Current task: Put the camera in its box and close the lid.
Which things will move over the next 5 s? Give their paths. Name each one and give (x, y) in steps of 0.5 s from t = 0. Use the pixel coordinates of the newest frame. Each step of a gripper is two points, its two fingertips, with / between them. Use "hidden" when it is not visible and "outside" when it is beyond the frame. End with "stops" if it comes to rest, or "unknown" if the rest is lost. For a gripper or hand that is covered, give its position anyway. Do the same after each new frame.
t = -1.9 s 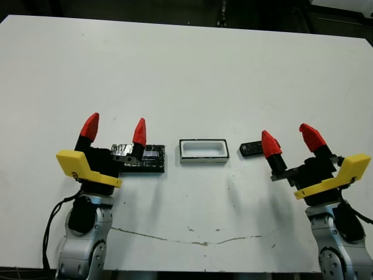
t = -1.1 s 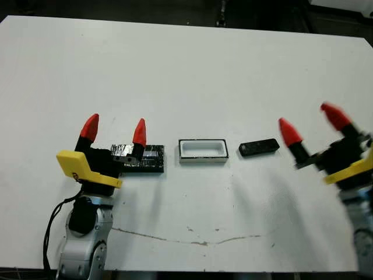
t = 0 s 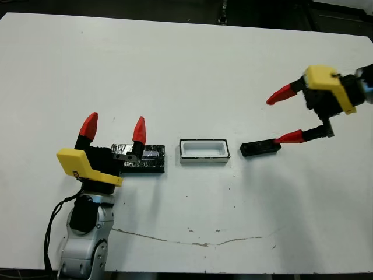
small black camera: (260, 148) (260, 148) (260, 148) (260, 148) (260, 147) (255, 126) (231, 110) (204, 120) (200, 134) (206, 140) (210, 143)
right gripper: (274, 141)/(267, 103) (263, 155)/(254, 121) (259, 156)/(253, 129) (256, 156)/(251, 137) (252, 155)/(250, 140) (245, 131)/(247, 117) (221, 114)/(226, 99) (193, 123)/(198, 108) (189, 138)/(194, 123) (195, 144)/(199, 130) (200, 147)/(202, 133)

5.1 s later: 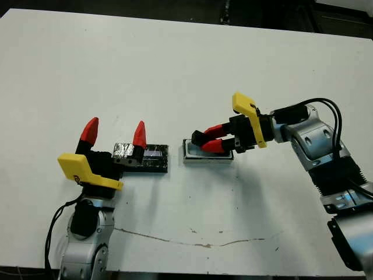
small black camera: (210, 143) (210, 145) (209, 147) (205, 149) stops
left gripper: (97, 117)/(142, 121) (97, 117)/(142, 121) (97, 117)/(142, 120) (98, 117)/(143, 121) (98, 117)/(143, 121) (82, 94)/(132, 108) (105, 105)/(134, 129) (128, 115)/(135, 150) (144, 125)/(138, 165) (146, 132)/(142, 170) (144, 137)/(141, 174)
right gripper: (200, 148)/(203, 134) (201, 152)/(202, 137) (205, 154)/(205, 135) (213, 156)/(213, 129) (228, 122)/(241, 82) (255, 143)/(284, 131) (265, 138)/(285, 130) (276, 133)/(286, 129) (283, 131)/(286, 129) stops

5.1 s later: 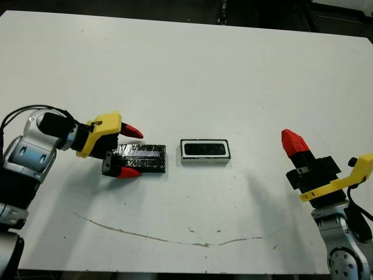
glossy black box lid: (138, 158) (141, 149) (153, 132) (165, 137) (176, 141) (185, 144) (189, 146) (196, 148) (207, 149) (214, 150) (215, 151)
left gripper: (143, 138)/(140, 174) (140, 137)/(145, 162) (150, 123)/(159, 147) (163, 127)/(171, 151) (176, 130)/(182, 154) (184, 133)/(189, 157) (187, 135)/(193, 159) (196, 137)/(200, 162) (207, 137)/(212, 162) (214, 137)/(220, 163) (216, 137)/(221, 167)

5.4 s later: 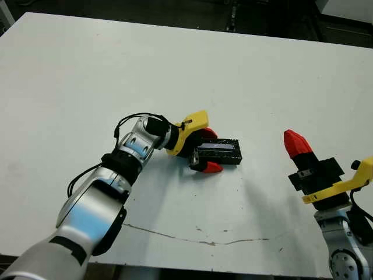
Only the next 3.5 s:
glossy black box lid: (216, 152) (205, 150) stops
left gripper: (218, 137)/(223, 169) (190, 134)/(198, 167) (144, 125)/(155, 156) (155, 93)/(177, 115) (194, 111)/(208, 122) (215, 130)/(221, 134) (195, 120)/(199, 122) (158, 98)/(161, 100)

